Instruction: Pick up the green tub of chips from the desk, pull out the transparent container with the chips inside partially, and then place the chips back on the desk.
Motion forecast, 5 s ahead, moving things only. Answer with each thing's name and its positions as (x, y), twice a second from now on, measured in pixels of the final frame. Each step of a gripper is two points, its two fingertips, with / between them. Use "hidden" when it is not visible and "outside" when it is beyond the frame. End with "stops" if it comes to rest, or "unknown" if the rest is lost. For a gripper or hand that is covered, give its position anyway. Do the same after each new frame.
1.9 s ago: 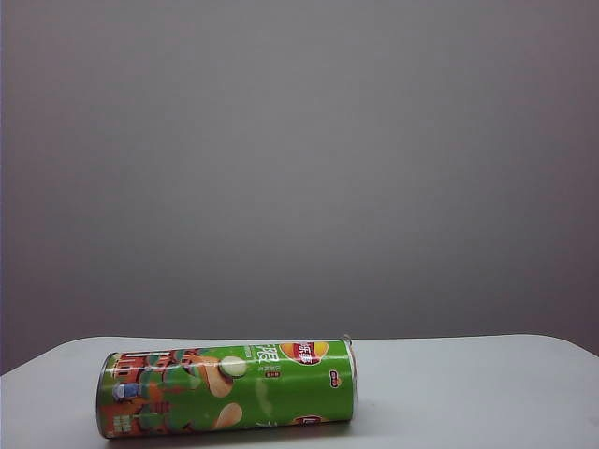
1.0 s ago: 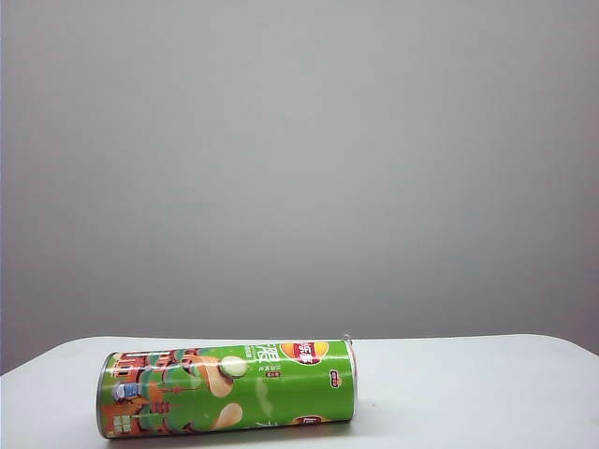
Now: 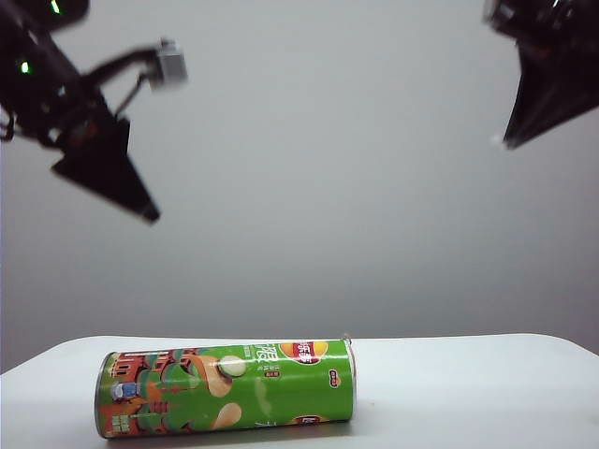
green tub of chips: (226, 388) (226, 388) (226, 390) (230, 395) (230, 398) (230, 397) (241, 298) (260, 136) (265, 123) (219, 139) (205, 156)
robot's left gripper: (150, 209)/(156, 219) (181, 256)/(178, 291) (172, 353)/(166, 390) (177, 384)/(178, 426) (179, 395)/(184, 435) (172, 427)/outside (190, 326)/(185, 349) (216, 183)/(210, 204) (224, 178)/(216, 193) (183, 199)/(171, 202) (170, 223)/(156, 214)
robot's right gripper: (503, 145)/(505, 146) (491, 187)/(493, 188) (482, 184)/(484, 185) (481, 184)/(483, 184) (479, 200)/(481, 201) (476, 199)/(478, 200) (458, 154)/(459, 155) (428, 28)/(434, 81) (410, 62)/(421, 106) (411, 61)/(421, 105) (393, 34)/(399, 81)

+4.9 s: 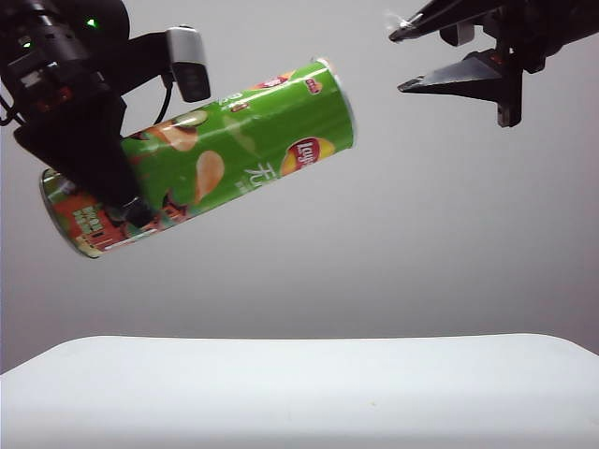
green tub of chips: (201, 158) (214, 152) (226, 147) (227, 151) (237, 154) (211, 191) (213, 186) (231, 161) (236, 155) (240, 152) (247, 145)
transparent container with chips: hidden hidden hidden hidden (251, 152) (223, 190) (226, 185) (244, 159) (249, 152) (253, 149) (260, 142)
robot's left gripper: (164, 225)/(148, 218) (180, 218)/(167, 206) (190, 220)/(177, 205) (191, 222)/(179, 208) (188, 224)/(179, 215) (141, 249)/(124, 240) (154, 242)/(138, 232) (184, 210)/(171, 196) (185, 209)/(172, 193) (193, 204)/(180, 187) (201, 198)/(189, 179)
robot's right gripper: (399, 34)/(405, 84) (378, 44)/(383, 80) (352, 60)/(358, 96) (333, 76)/(334, 84) (373, 90)/(374, 95) (400, 102)/(400, 105) (410, 118)/(416, 138) (413, 120)/(418, 146) (411, 103)/(417, 142) (404, 84)/(406, 124) (389, 78)/(391, 112)

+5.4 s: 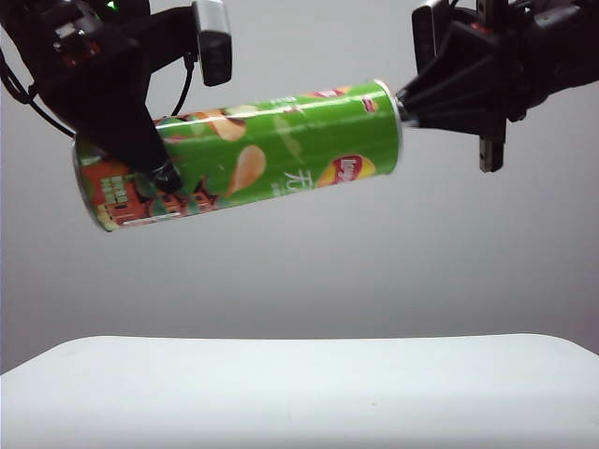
green tub of chips: (238, 155) (228, 165) (233, 171) (233, 228) (229, 312) (225, 343) (223, 392) stops
transparent container with chips: (252, 153) (302, 158) (305, 164) (303, 222) (298, 308) (291, 339) (284, 384) stops
robot's left gripper: (188, 208)/(176, 185) (178, 212)/(165, 186) (190, 206)/(179, 185) (189, 245)/(182, 242) (178, 338)/(170, 334) (173, 372)/(168, 369) (162, 430)/(163, 430) (177, 415)/(182, 422) (184, 368)/(191, 386) (101, 195)/(105, 223) outside
robot's right gripper: (386, 110)/(387, 115) (428, 123)/(429, 127) (429, 105)/(433, 134) (453, 37)/(462, 89) (532, 51)/(561, 77) (544, 174)/(578, 198) (512, 155)/(544, 185) (512, 154)/(544, 185) (507, 149)/(539, 179) (521, 161)/(527, 167) outside

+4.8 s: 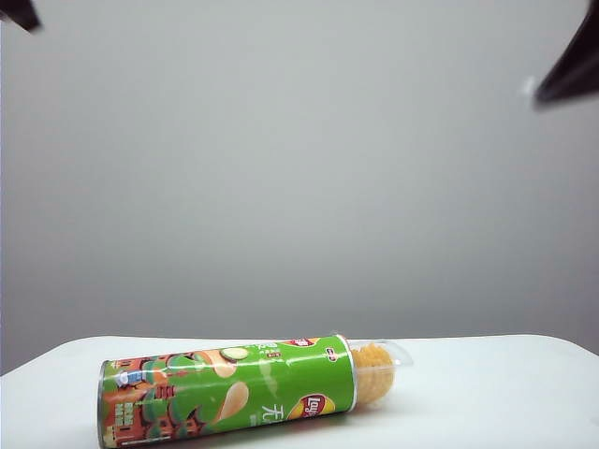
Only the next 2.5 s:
robot's left gripper: (20, 28)/(46, 39) outside outside outside outside outside
robot's right gripper: (534, 106)/(536, 109) outside outside outside outside outside

